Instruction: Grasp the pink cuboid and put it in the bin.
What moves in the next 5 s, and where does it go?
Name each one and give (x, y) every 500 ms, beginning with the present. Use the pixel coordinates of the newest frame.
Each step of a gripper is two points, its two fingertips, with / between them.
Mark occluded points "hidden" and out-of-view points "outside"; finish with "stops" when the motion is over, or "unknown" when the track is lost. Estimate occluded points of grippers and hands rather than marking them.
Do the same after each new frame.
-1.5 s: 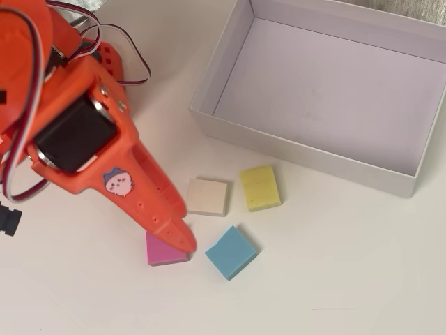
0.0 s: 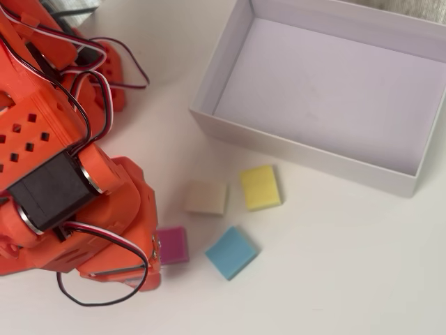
pink cuboid: (167, 246) (169, 246) (192, 231) (215, 215) (277, 93) (280, 75) (286, 108) stops
orange gripper: (153, 278)/(142, 232) (167, 265)/(157, 232) (195, 250)/(185, 226) (224, 234)/(213, 220) (301, 91)/(281, 92) (309, 64)/(280, 73) (268, 57)/(247, 149) (173, 183)/(182, 226) (156, 230)/(152, 224) (152, 219)/(148, 214) (151, 219)/(147, 215)

